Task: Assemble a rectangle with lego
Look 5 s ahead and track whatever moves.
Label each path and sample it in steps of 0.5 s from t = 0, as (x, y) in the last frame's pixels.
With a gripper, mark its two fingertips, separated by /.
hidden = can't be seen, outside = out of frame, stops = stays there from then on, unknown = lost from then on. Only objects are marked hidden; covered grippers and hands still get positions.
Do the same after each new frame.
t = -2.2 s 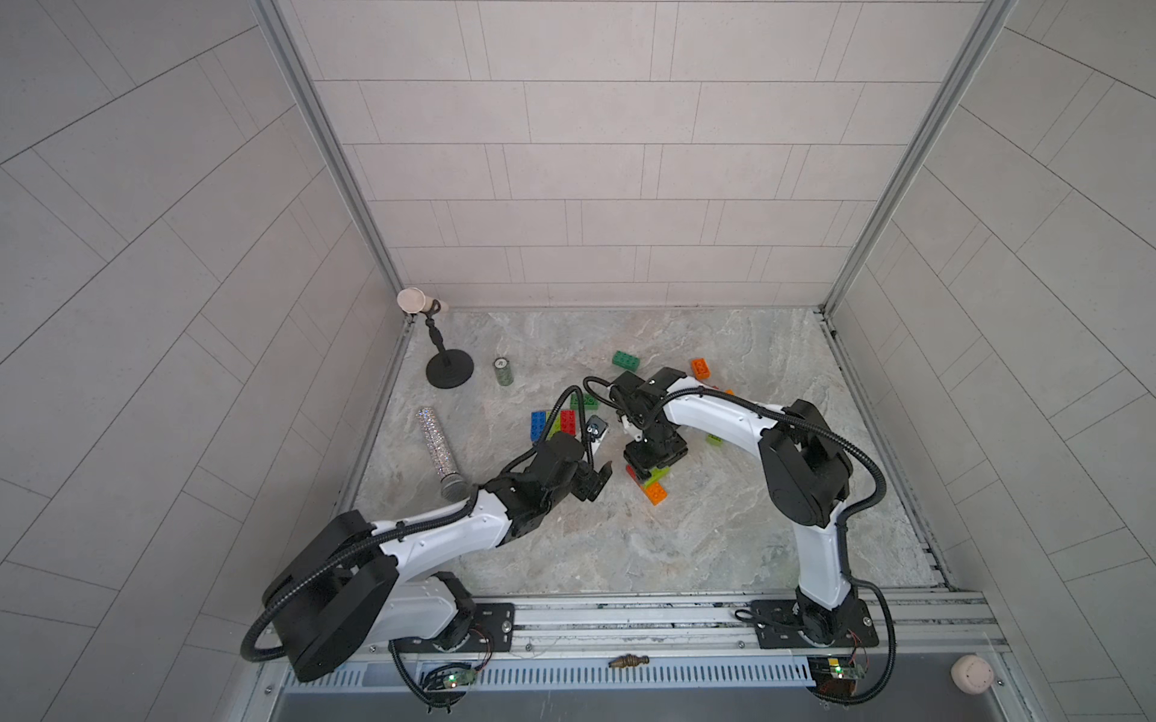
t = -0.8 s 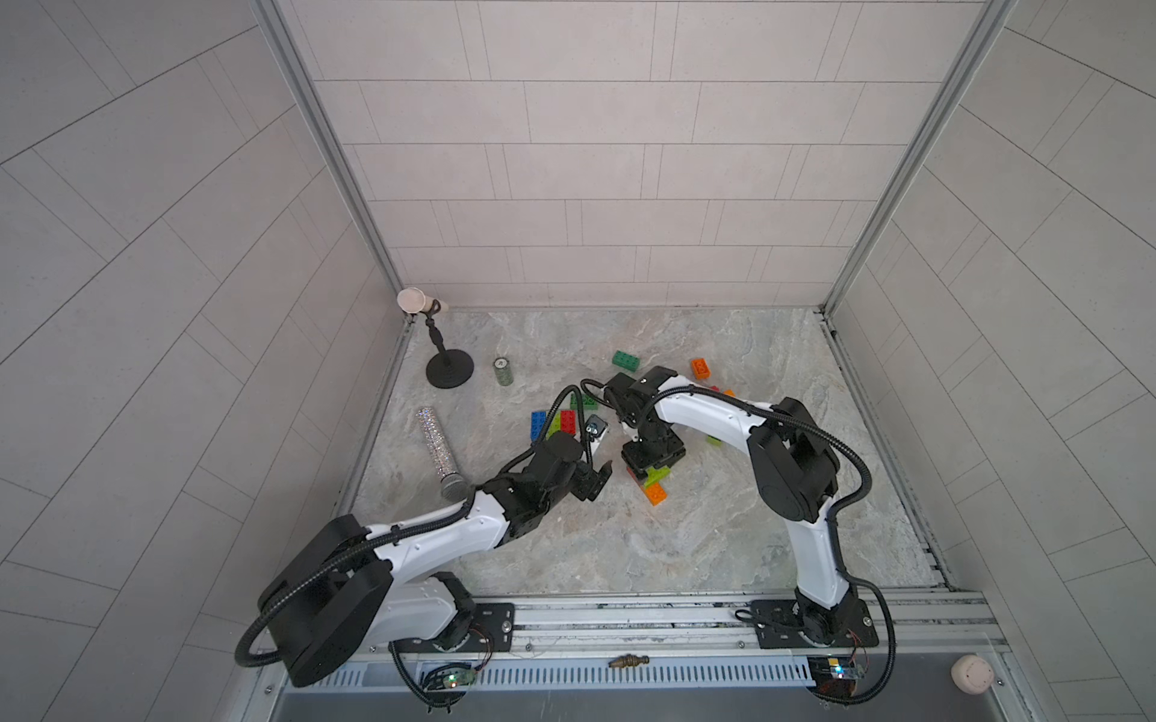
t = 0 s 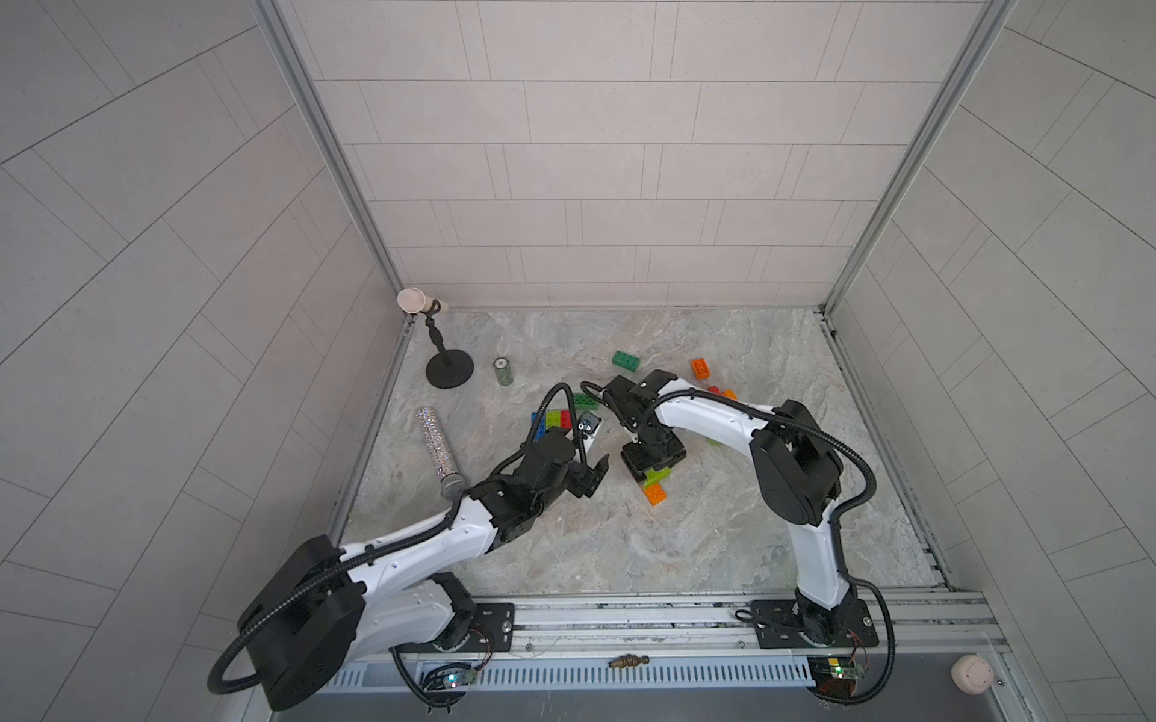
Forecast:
long red lego brick: (717, 399) hidden hidden (714, 400) (704, 405) (712, 423) (714, 447) (716, 470) (715, 486) (705, 483) (699, 481)
left gripper: (589, 496)/(609, 458) (596, 490)/(615, 453) (617, 471)/(635, 437) (624, 472)/(642, 438) (620, 476)/(637, 441) (607, 475)/(623, 440) (603, 475)/(617, 440) (598, 476)/(611, 440) (596, 479)/(609, 443) (604, 486)/(619, 452) (608, 491)/(624, 459)
right gripper: (639, 480)/(670, 466) (656, 454)/(691, 442) (707, 407)/(738, 406) (695, 397)/(723, 393) (688, 401)/(713, 396) (698, 425)/(720, 418) (699, 450)/(722, 441) (701, 475)/(724, 465) (702, 489)/(726, 480) (700, 474)/(727, 472) (696, 467)/(725, 468)

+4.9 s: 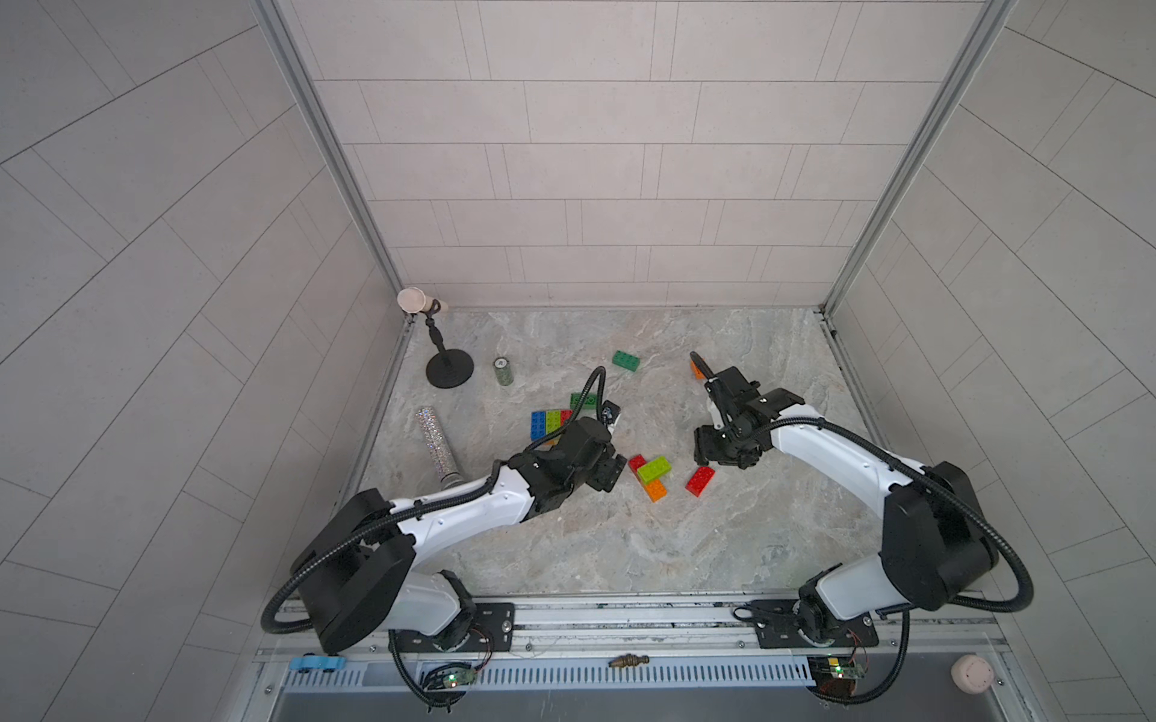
long red lego brick: (699, 480) (697, 484) (697, 487) (697, 489) (697, 489) (701, 487) hidden (663, 487) stops
left gripper: (609, 491)/(625, 458) (607, 493)/(623, 460) (607, 495)/(623, 462) (606, 496)/(623, 463) (605, 496)/(622, 464) (601, 493)/(618, 460) (600, 520)/(621, 489) stops
right gripper: (699, 462)/(728, 466) (686, 480)/(715, 475) (683, 495)/(710, 482) (683, 500)/(710, 486) (684, 502)/(710, 487) (688, 498)/(713, 486) (659, 495)/(685, 482) (652, 491)/(677, 480) stops

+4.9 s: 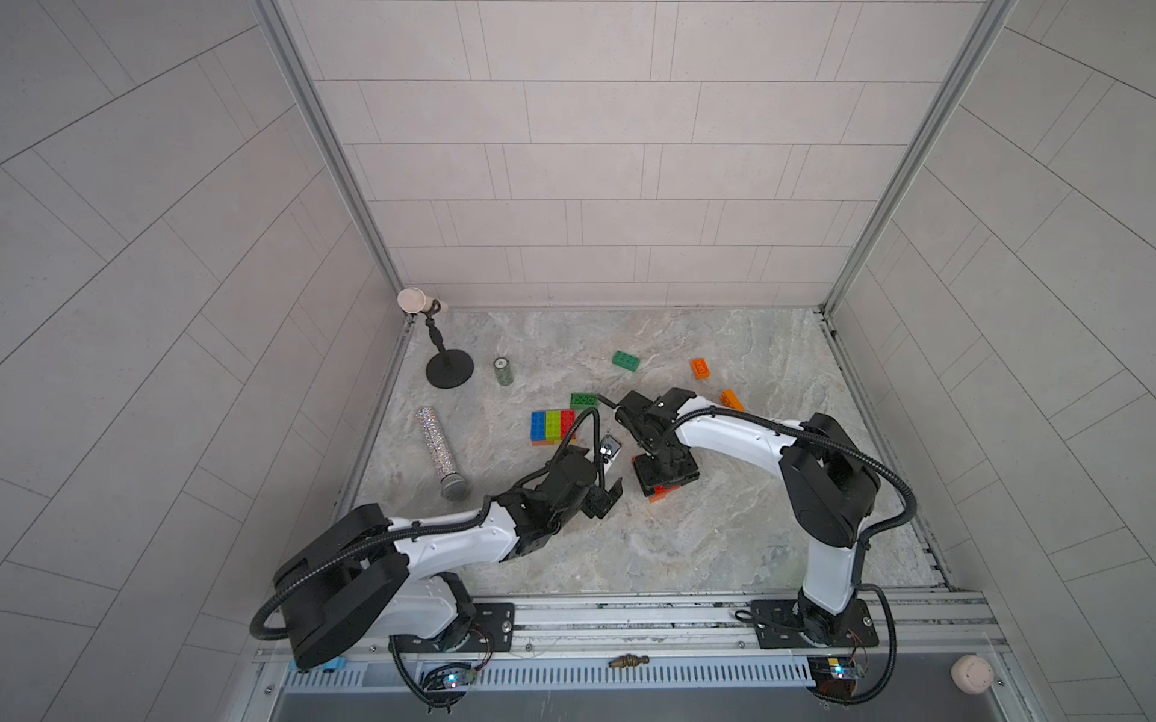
long orange lego brick: (732, 403) (732, 403) (732, 403) (732, 403) (732, 403) (732, 403) (729, 404) (726, 402) (716, 429) (714, 466) (732, 477)
left gripper: (600, 518)/(621, 482) (598, 518)/(620, 483) (599, 517)/(620, 483) (602, 512)/(623, 477) (611, 469)/(627, 436) (630, 461)/(647, 430) (648, 470)/(669, 439) stops
right gripper: (648, 493)/(679, 482) (647, 491)/(679, 482) (645, 491)/(680, 480) (644, 485)/(686, 471) (691, 426)/(728, 422) (711, 400)/(742, 400) (715, 398)/(740, 397) (715, 394)/(738, 395) (711, 418)/(730, 426) (712, 451)/(729, 468) (729, 457)/(749, 471)

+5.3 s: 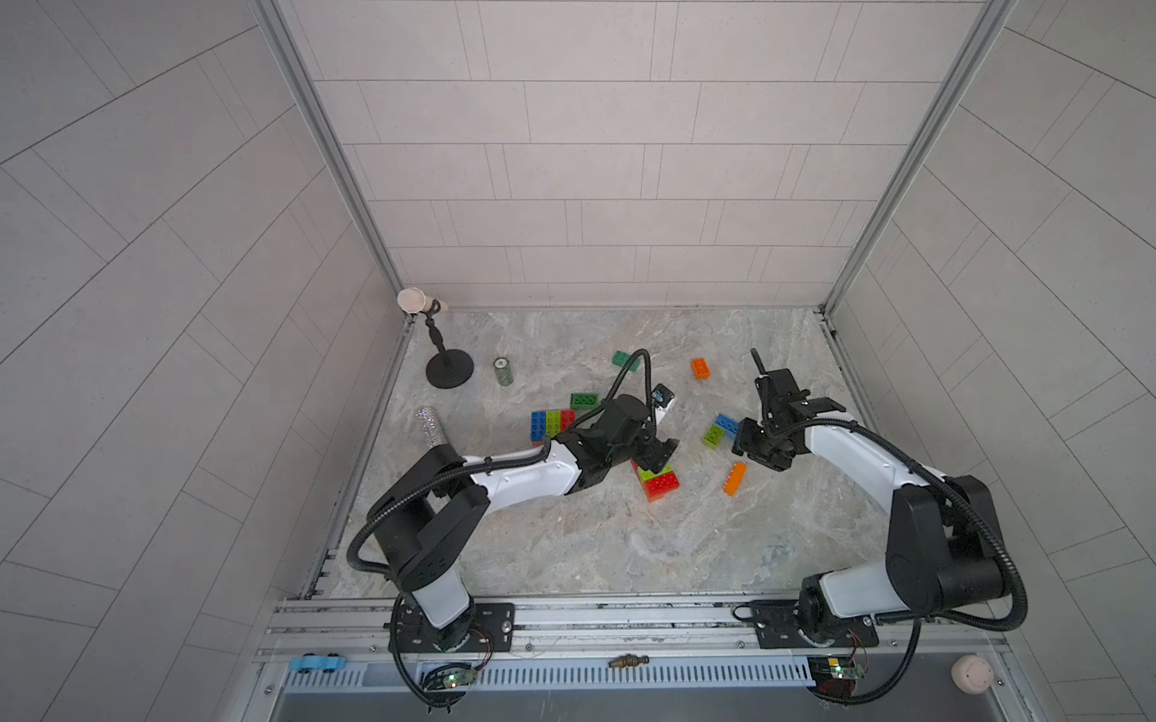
long orange lego brick: (735, 477) (732, 480) (705, 432) (681, 400) (678, 404) (672, 406) (668, 405) (666, 414) stops
left gripper: (656, 471)/(676, 442) (654, 473)/(676, 442) (659, 451)/(674, 422) (669, 439)/(686, 413) (665, 440)/(682, 417) (658, 436)/(676, 412) (654, 433)/(672, 410) (650, 438)/(668, 416) (641, 437)/(657, 412) (621, 431)/(637, 400) (612, 433)/(627, 400)
right gripper: (733, 451)/(757, 462) (726, 467)/(746, 477) (700, 420)/(717, 436) (677, 388)/(693, 407) (674, 391)/(691, 411) (679, 390)/(698, 413) (702, 388)/(721, 408) (697, 394)/(718, 411) (681, 388)/(703, 397) (659, 402)/(685, 402) (650, 418)/(678, 411)

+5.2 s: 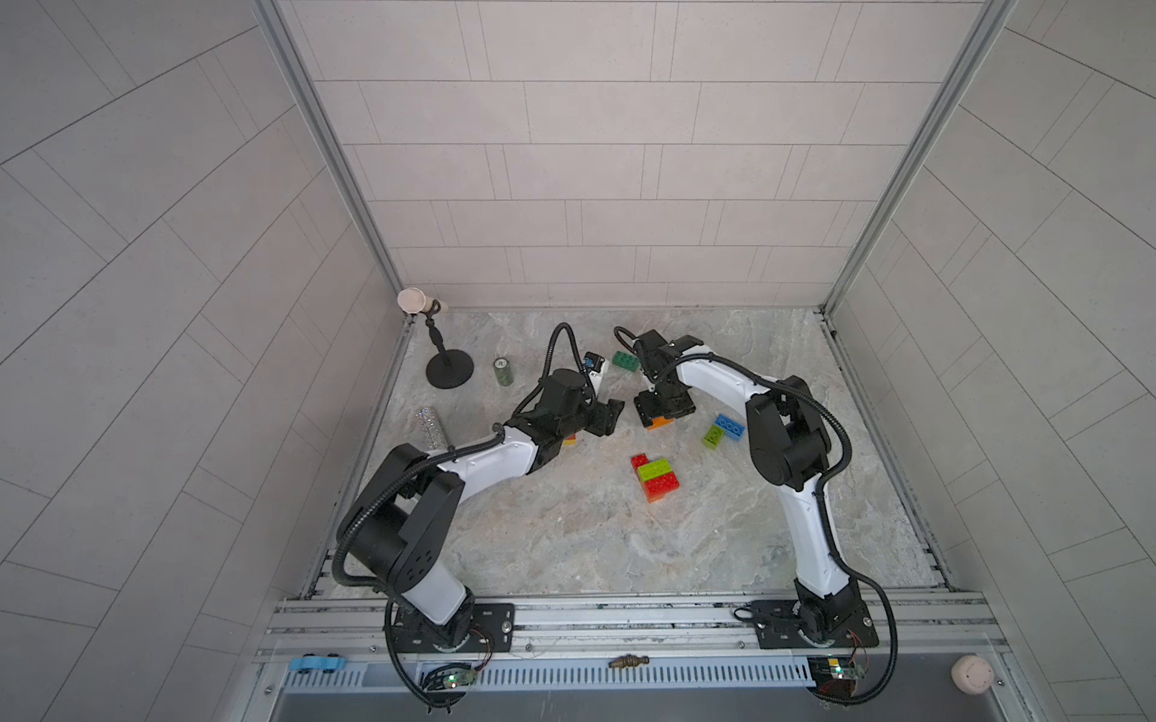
long orange lego brick: (661, 419) (662, 420) (662, 429) (652, 443) (651, 448) stops
left gripper: (609, 433)/(623, 401) (608, 434)/(624, 401) (605, 439)/(621, 406) (603, 453)/(618, 421) (603, 453)/(618, 421) (603, 453)/(618, 421) (603, 453)/(618, 421) (603, 453)/(618, 421) (603, 453)/(617, 421) (599, 452)/(612, 418) (594, 451)/(605, 415)
right gripper: (647, 424)/(676, 415) (648, 422)/(676, 415) (650, 431)/(677, 424) (639, 447)/(666, 438) (639, 451)/(666, 442) (638, 456)/(665, 447) stops

